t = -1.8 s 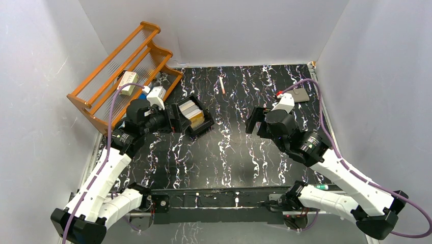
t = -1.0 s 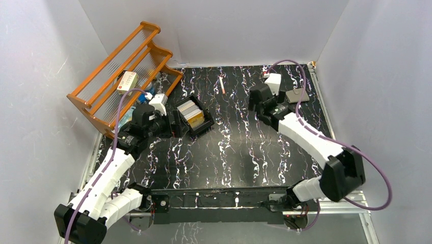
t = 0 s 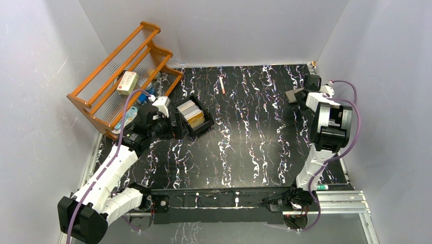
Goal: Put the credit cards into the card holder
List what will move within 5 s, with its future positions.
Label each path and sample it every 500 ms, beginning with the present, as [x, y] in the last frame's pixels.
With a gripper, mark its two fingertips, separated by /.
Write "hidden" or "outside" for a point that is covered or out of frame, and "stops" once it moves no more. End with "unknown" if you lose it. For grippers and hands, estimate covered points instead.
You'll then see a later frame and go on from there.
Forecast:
grey card holder wallet: [298, 96] [295, 94] [291, 98] [257, 124] [232, 140] [222, 141] [218, 142] [220, 147] [223, 154] [227, 158] [229, 159]
robot's left gripper: [170, 130]/[187, 131] [170, 130]/[187, 131] [169, 129]/[187, 131] [175, 132]/[188, 133] [200, 137]/[208, 136] [210, 145]/[218, 143] [212, 146]/[217, 145] [213, 151]/[218, 150] [218, 162]/[222, 162] [221, 163]/[221, 163] [216, 162]/[216, 162]
robot's right gripper: [298, 97]/[302, 105] [294, 97]/[295, 101] [293, 103]/[293, 103] [258, 130]/[258, 130] [237, 145]/[237, 145] [224, 147]/[224, 147] [221, 146]/[221, 146] [222, 152]/[222, 152] [225, 160]/[225, 160] [229, 163]/[229, 163] [238, 165]/[243, 165]

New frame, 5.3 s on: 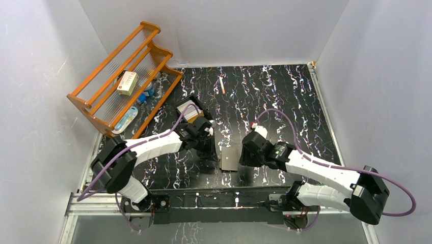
grey card holder wallet: [229, 158] [229, 160] [229, 158] [226, 158] [224, 155] [223, 156] [222, 157] stops
robot's left gripper: [218, 161]/[218, 161] [226, 157]/[226, 157] [226, 157]/[226, 157] [219, 158]/[219, 158] [220, 157]/[220, 157] [207, 164]/[207, 164] [203, 166]/[203, 166] [206, 163]/[206, 163] [208, 162]/[208, 162] stops
robot's right gripper: [240, 161]/[247, 162] [231, 156]/[243, 157] [236, 155]/[243, 155] [236, 156]/[246, 157] [228, 155]/[235, 155] [230, 155]/[234, 155] [236, 158]/[243, 158] [226, 144]/[234, 144] [210, 151]/[218, 152] [213, 151]/[221, 152] [216, 153]/[225, 154]

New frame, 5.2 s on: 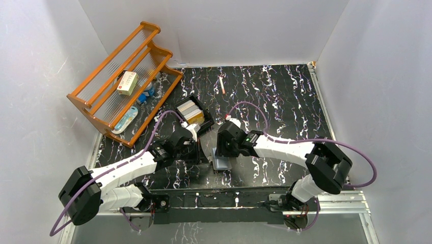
grey card holder wallet: [221, 159] [224, 158] [226, 159] [227, 159] [227, 159] [227, 160] [227, 160] [228, 160] [230, 160] stops
robot's left gripper: [208, 162]/[208, 162] [205, 163]/[205, 163] [201, 166]/[201, 166] [200, 164]/[202, 164] [211, 150]/[216, 149] [220, 154]/[222, 153] [230, 153]/[231, 153] [235, 150]/[236, 150] [229, 147]/[230, 147] [215, 158]/[221, 156] [219, 165]/[226, 163]
robot's right gripper: [216, 154]/[225, 154] [222, 153]/[230, 153] [231, 154]/[239, 154] [239, 157]/[242, 157] [232, 155]/[232, 155] [233, 157]/[238, 157] [235, 155]/[240, 155] [231, 153]/[235, 153] [236, 160]/[244, 160] [231, 160]/[242, 159] [229, 159]/[240, 158]

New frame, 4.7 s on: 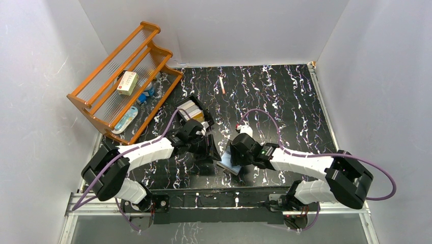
grey card holder wallet: [232, 160] [234, 160] [236, 158] [231, 156] [228, 154] stops
robot's left gripper: [214, 162]/[221, 160] [220, 168]/[228, 166] [223, 173]/[231, 171] [222, 167]/[222, 167] [210, 160]/[210, 160] [210, 160]/[210, 160] [205, 154]/[211, 153] [191, 124]/[201, 126] [189, 114]/[199, 121] [188, 115]/[197, 123] [186, 111]/[194, 117]
robot's right gripper: [231, 160]/[242, 158] [228, 157]/[239, 155] [229, 149]/[240, 147] [234, 151]/[245, 149] [233, 157]/[245, 155] [227, 152]/[238, 149] [226, 152]/[237, 150] stops

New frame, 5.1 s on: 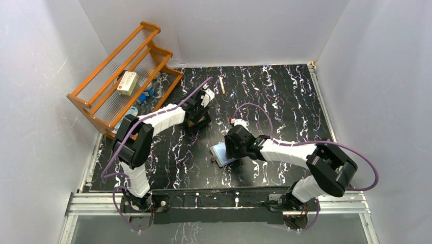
black tray of cards: [192, 113] [192, 112] [191, 110] [190, 109] [189, 109] [188, 108] [186, 106] [184, 104] stops
robot's left gripper: [185, 109]/[193, 116] [190, 113]/[197, 121] [192, 114]/[195, 117] [191, 113]/[191, 113] [185, 107]/[194, 117] [184, 105]/[193, 117] [184, 105]/[189, 111] [183, 105]/[187, 110] [182, 104]/[185, 108] [183, 105]/[184, 106] [179, 100]/[186, 111]

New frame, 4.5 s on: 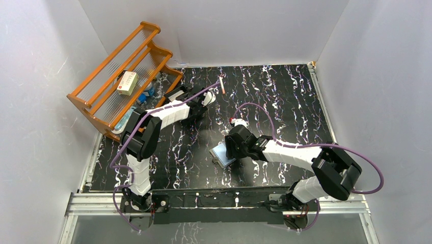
robot's left gripper: [180, 100]/[186, 111] [182, 102]/[184, 106] [183, 103]/[184, 105] [182, 102]/[184, 105] [183, 101]/[184, 104] [183, 102]/[184, 103] [183, 101]/[184, 102] [183, 99]/[183, 100] [182, 96]/[185, 102] [172, 93]/[179, 95] [165, 101]/[175, 101]

